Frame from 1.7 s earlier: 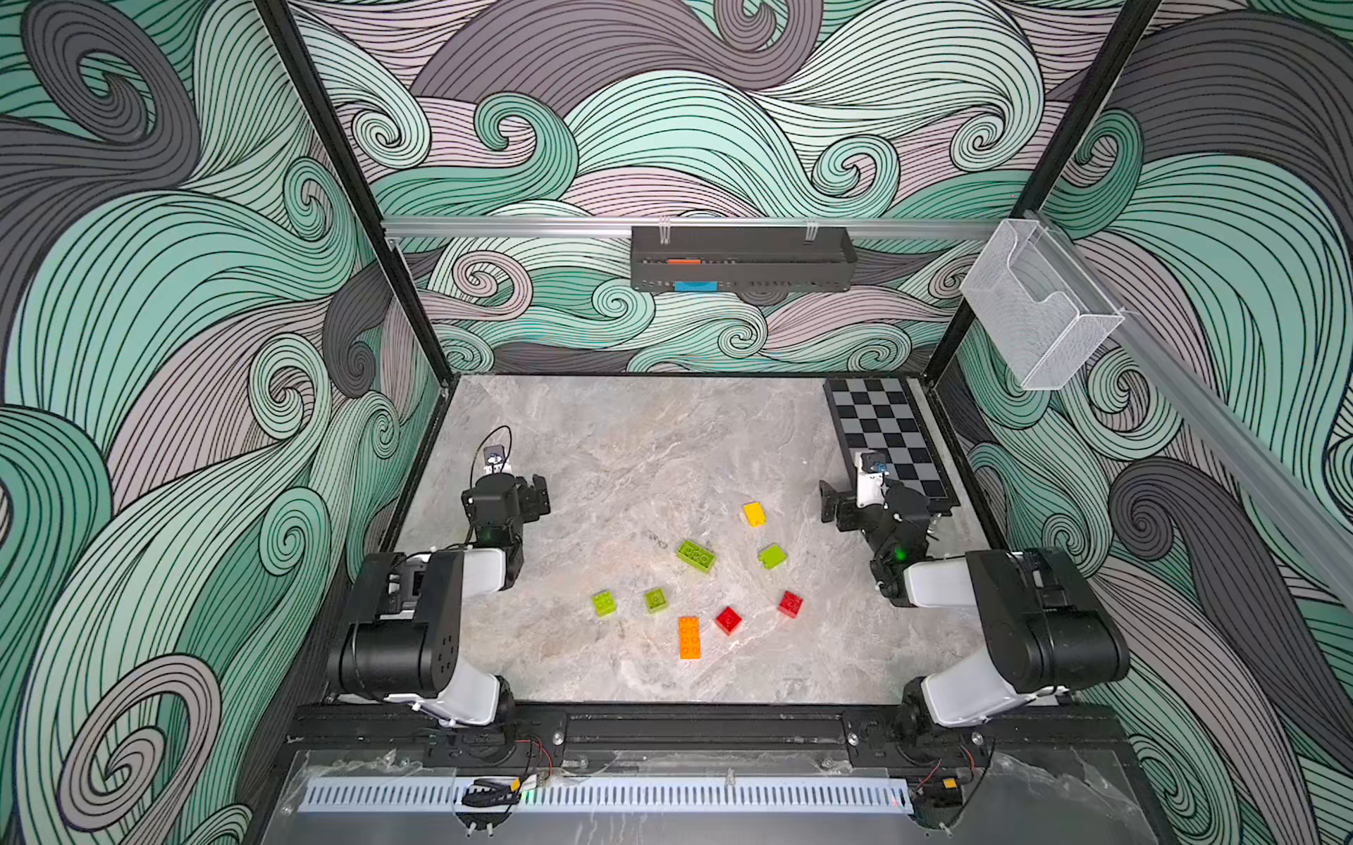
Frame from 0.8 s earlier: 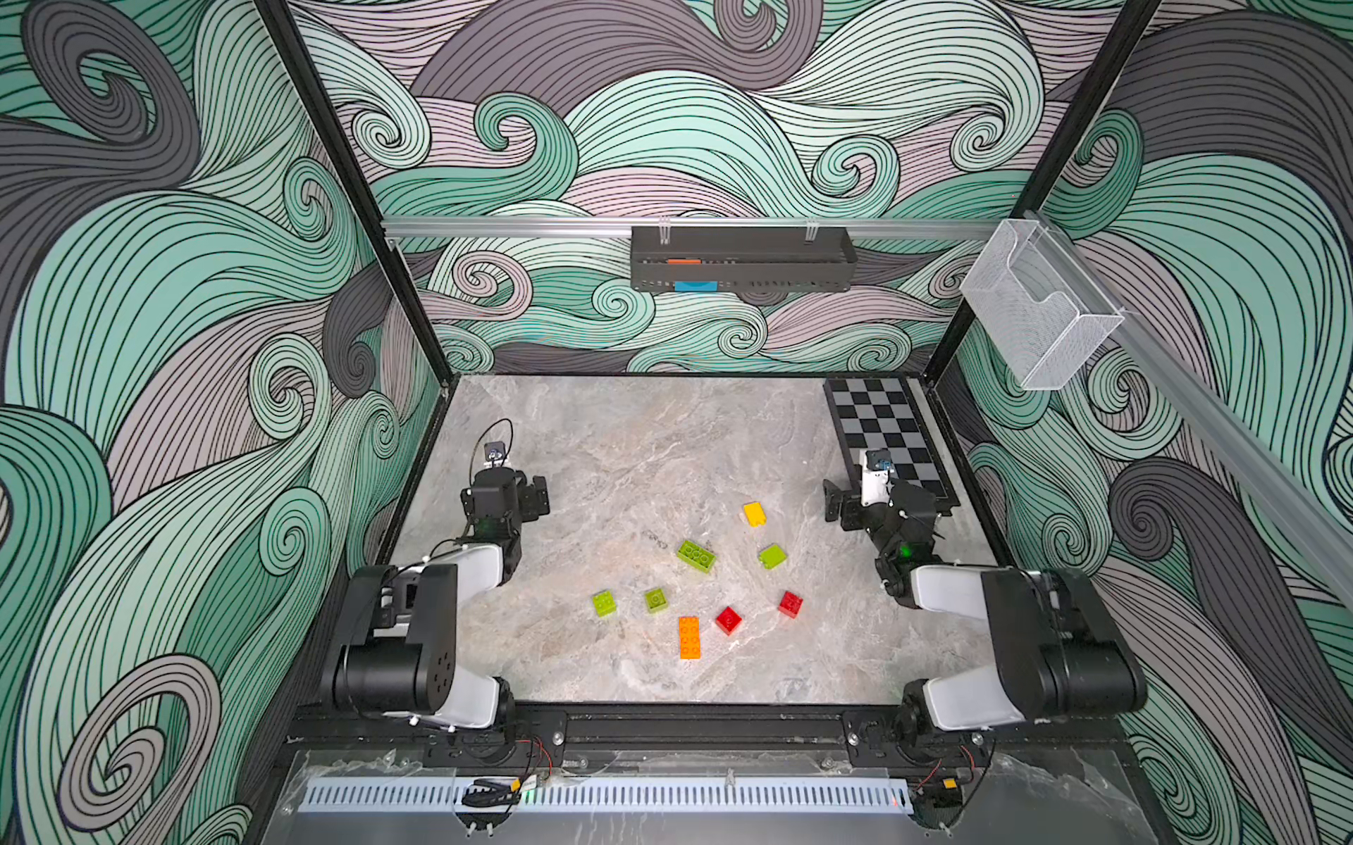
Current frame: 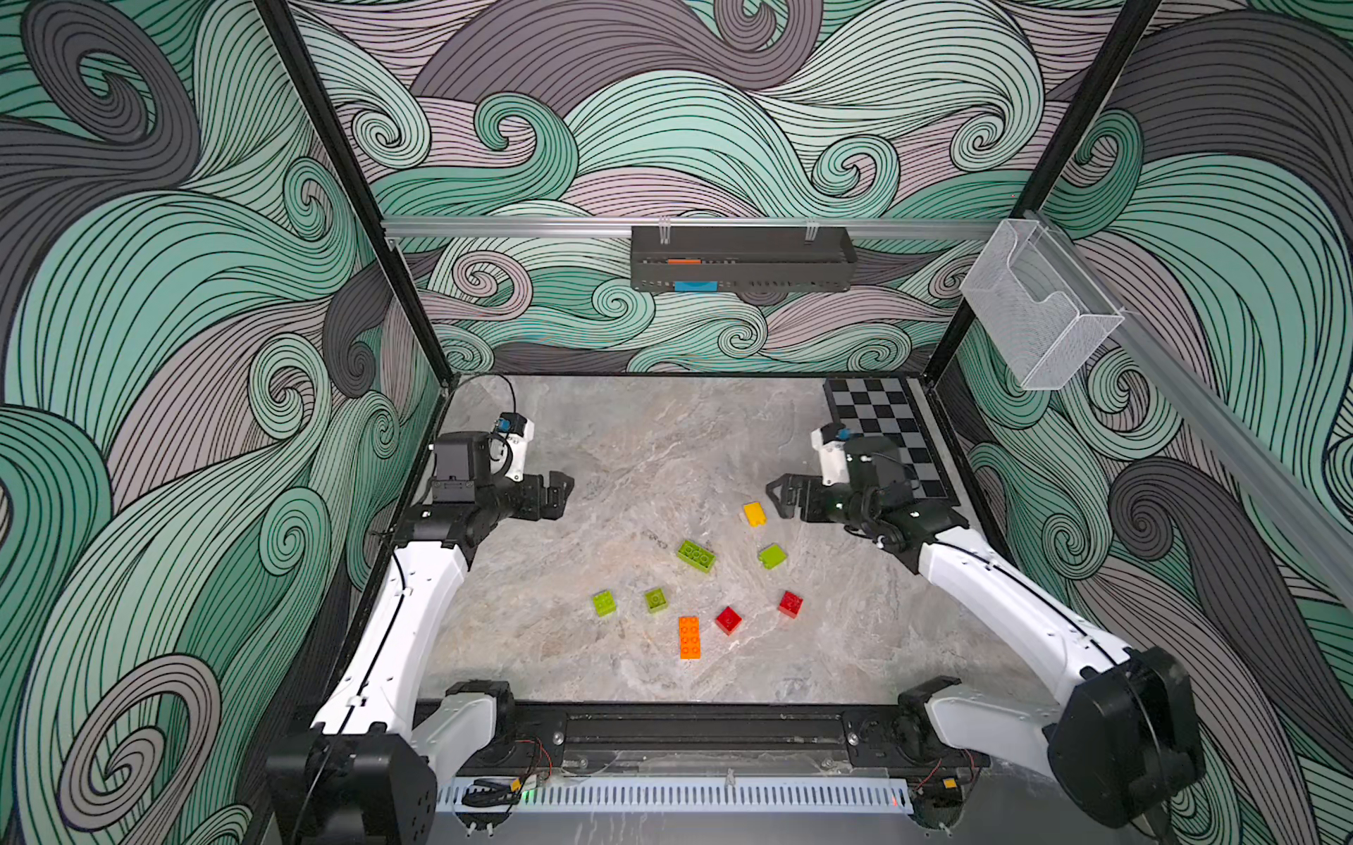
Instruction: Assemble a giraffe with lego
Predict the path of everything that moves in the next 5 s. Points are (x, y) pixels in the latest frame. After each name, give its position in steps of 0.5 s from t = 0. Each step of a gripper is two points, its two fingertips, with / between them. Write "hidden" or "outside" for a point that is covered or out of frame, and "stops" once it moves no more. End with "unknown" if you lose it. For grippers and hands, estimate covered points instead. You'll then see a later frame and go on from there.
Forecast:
yellow brick: (755, 513) (755, 513) (755, 513) (755, 513) (755, 513) (755, 513) (755, 513) hidden hidden (735, 464) (734, 431)
robot's left gripper: (519, 477)/(570, 482) (528, 487)/(577, 495) (529, 487)/(578, 496) (534, 486)/(583, 497) (535, 487)/(583, 497) (538, 486)/(586, 497) (542, 485)/(589, 497) (544, 485)/(590, 497) (546, 484)/(592, 498) (592, 464)/(633, 488) (686, 426)/(718, 468)
robot's right gripper: (768, 489)/(813, 491) (699, 566)/(740, 543) (693, 581)/(730, 556) (706, 566)/(740, 546) (718, 551)/(752, 532) (732, 495)/(767, 485) (743, 514)/(773, 506) (747, 524)/(769, 518) (749, 524)/(764, 519) (728, 472)/(742, 473) (729, 423)/(732, 438)

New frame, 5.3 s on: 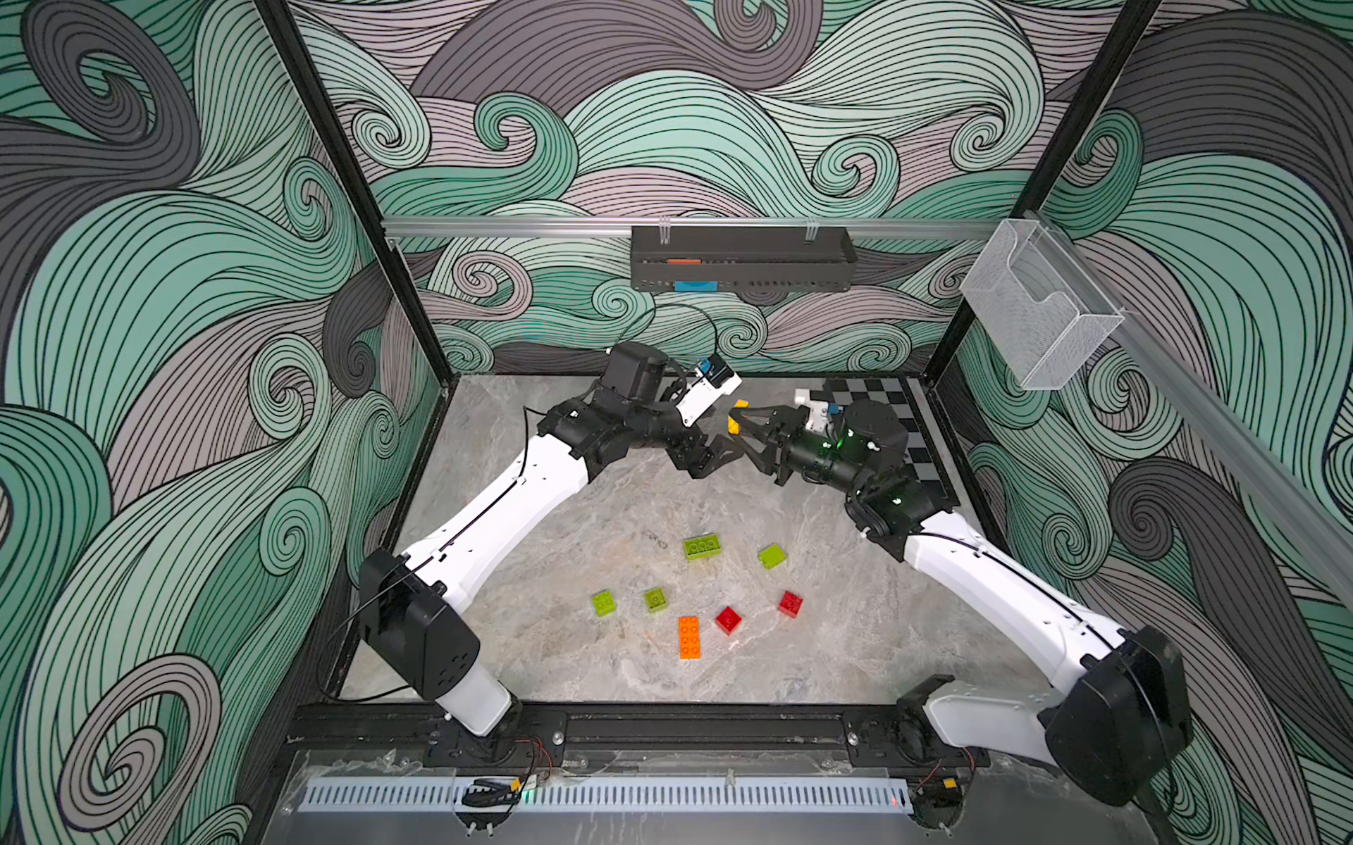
yellow brick: (738, 416) (742, 408) (738, 412) (726, 427) (714, 443) (709, 453) (710, 458) (719, 470) (729, 509) (727, 529) (715, 532)
robot's left gripper: (712, 411)/(741, 450) (722, 397)/(746, 427) (736, 408)/(740, 412) (705, 397)/(711, 401) (698, 452)/(699, 455) (703, 463)/(703, 467) (704, 465)/(704, 469) (667, 454)/(677, 474) (604, 504)/(632, 538) (591, 509)/(622, 548) (592, 508)/(623, 548)
robot's right gripper: (730, 414)/(730, 430) (732, 407)/(730, 423) (734, 400)/(731, 417) (748, 413)/(751, 440) (747, 430)/(751, 433) (727, 446)/(728, 442) (711, 460)/(712, 457) (723, 460)/(726, 458) (727, 509)/(736, 508) (723, 525)/(732, 523) (712, 527)/(721, 526)

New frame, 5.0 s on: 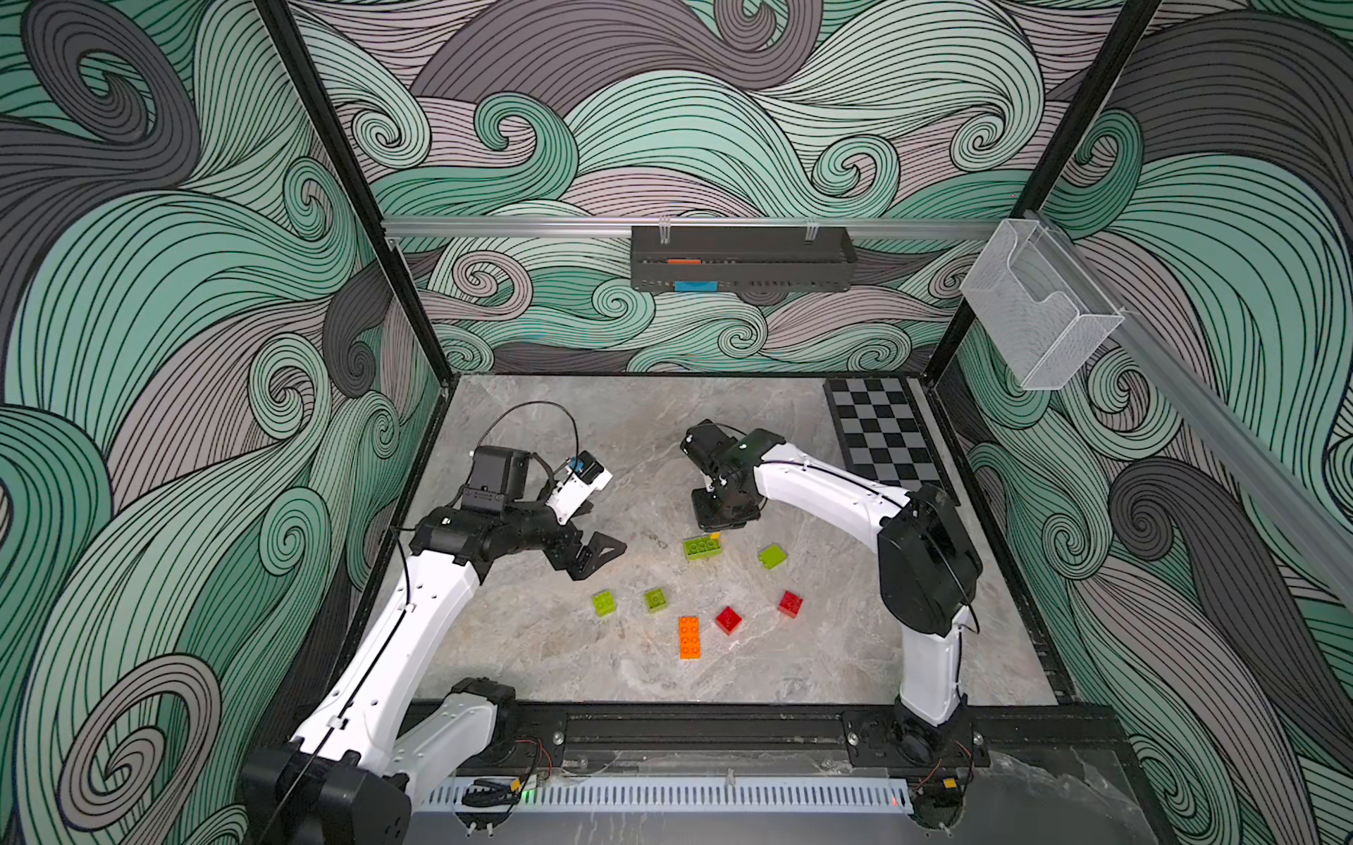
robot's right gripper: (711, 526)/(720, 525) (712, 529)/(720, 528) (712, 534)/(720, 532) (712, 536)/(721, 534) (714, 540)/(722, 538) (714, 540)/(723, 538) (713, 542)/(722, 541) (709, 549)/(725, 546) (711, 524)/(747, 520) (762, 538)/(807, 553) (760, 538)/(794, 560)

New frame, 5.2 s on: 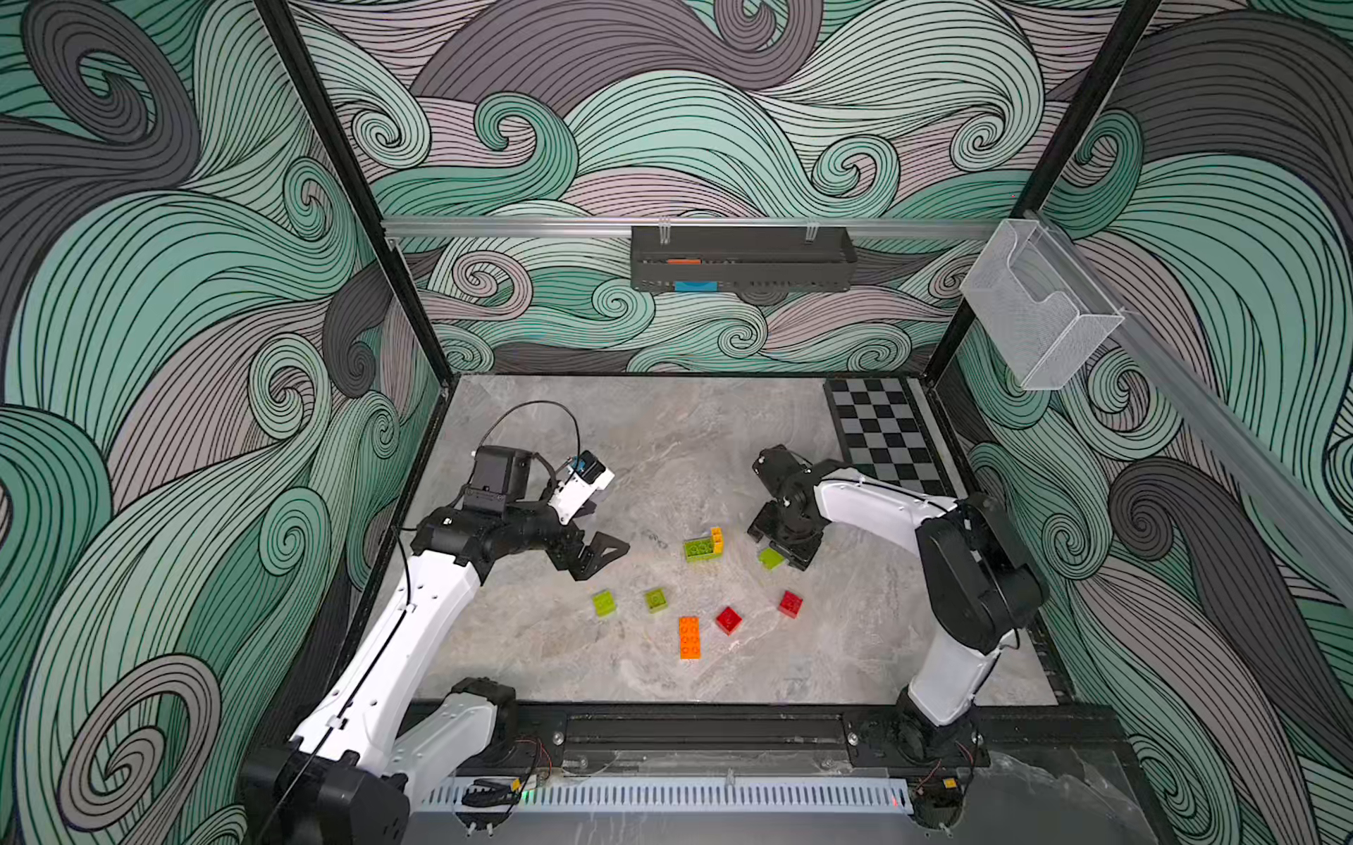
small lime green brick: (772, 556) (769, 556) (766, 539) (749, 476) (735, 453) (728, 444) (725, 439) (710, 456) (700, 474) stops
robot's left gripper: (596, 509)/(626, 549) (596, 509)/(627, 549) (596, 506)/(630, 542) (649, 449)/(684, 476) (691, 435)/(724, 451) (716, 435)/(734, 444) (726, 439)/(730, 440) (705, 457)/(708, 461) (699, 477)/(698, 482) stops
robot's right gripper: (759, 541)/(791, 562) (763, 546)/(780, 558) (763, 535)/(777, 546) (747, 460)/(756, 475) (732, 432)/(737, 449) (727, 432)/(732, 449) (724, 424)/(729, 441) (744, 425)/(758, 438) (721, 454)/(723, 449) (707, 475)/(706, 467) (707, 480)/(707, 471)

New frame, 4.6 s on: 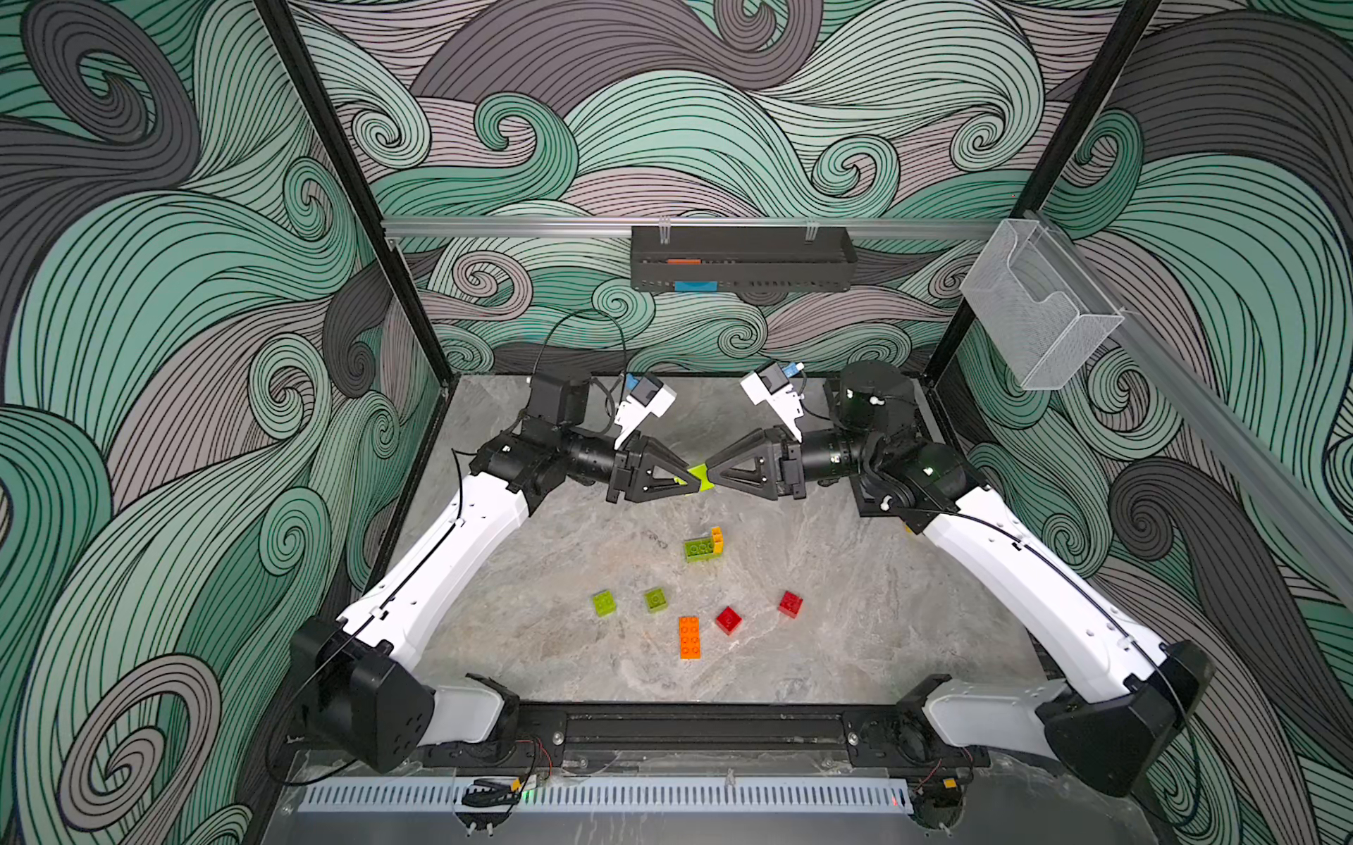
small lime green brick: (700, 477) (700, 480) (700, 483) (700, 486) (702, 488) (702, 486) (700, 486) (703, 485) (710, 485) (720, 494) (705, 525)
robot's left gripper: (699, 481)/(698, 486) (699, 484)/(698, 489) (702, 486)/(700, 491) (701, 489)/(698, 494) (702, 491)/(699, 496) (702, 488)/(700, 494) (702, 489)/(700, 494) (700, 488)/(698, 493) (670, 465)/(673, 495) (589, 464)/(626, 494) (577, 500)/(614, 534)
robot's right gripper: (707, 476)/(707, 468) (707, 480)/(707, 471) (713, 474)/(715, 466) (708, 475)/(710, 468) (709, 478)/(708, 472) (710, 487)/(707, 481) (705, 487)/(704, 483) (702, 486)/(703, 481) (720, 480)/(722, 478) (722, 488)/(729, 486) (701, 528)/(709, 526)

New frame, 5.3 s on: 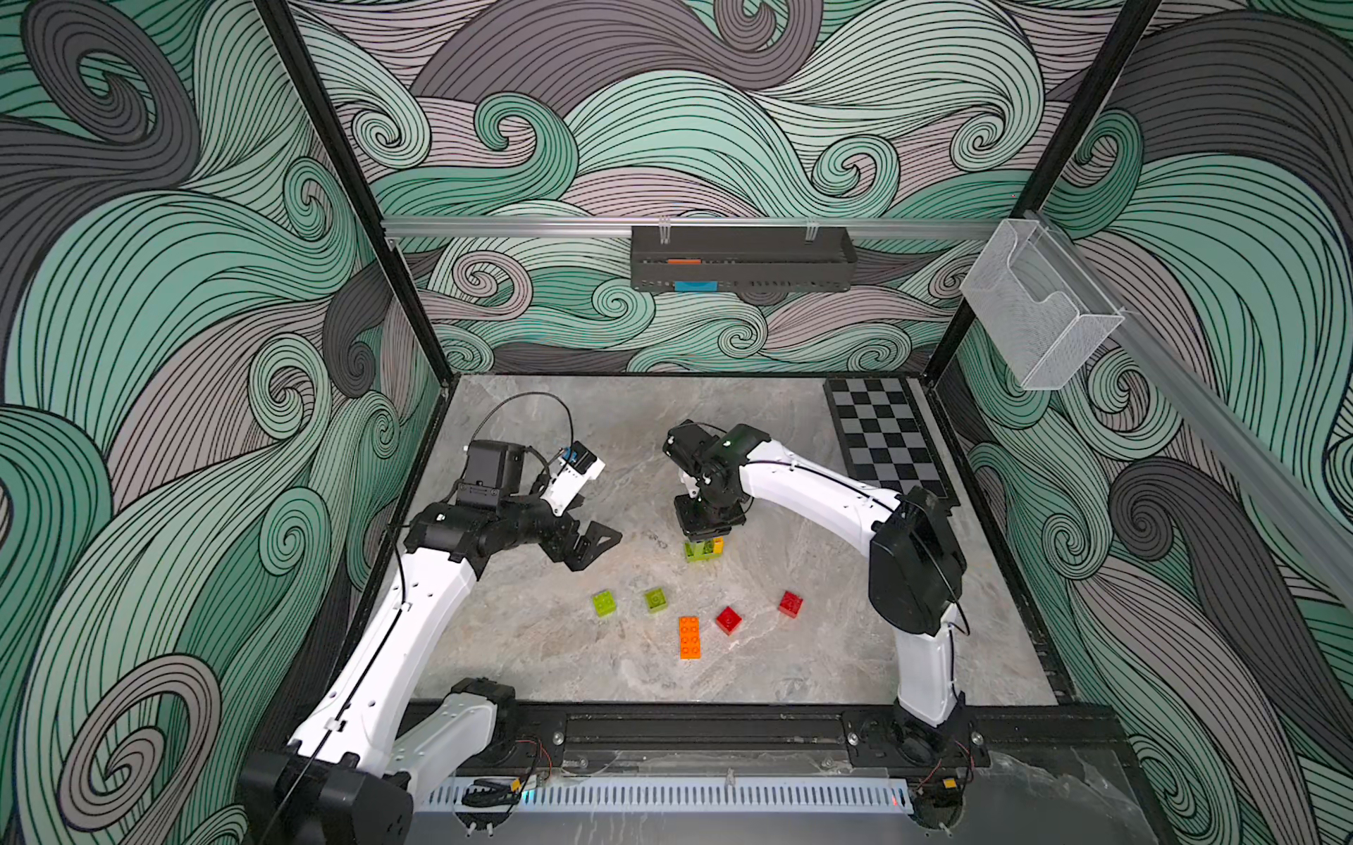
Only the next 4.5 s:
robot's right gripper: (693, 537)/(702, 536) (688, 535)/(697, 534) (687, 537)/(696, 536) (686, 538)/(695, 537) (687, 541)/(696, 539) (691, 544)/(699, 542) (683, 546)/(692, 544) (684, 548)/(692, 546) (685, 549)/(708, 543) (696, 511)/(727, 492)

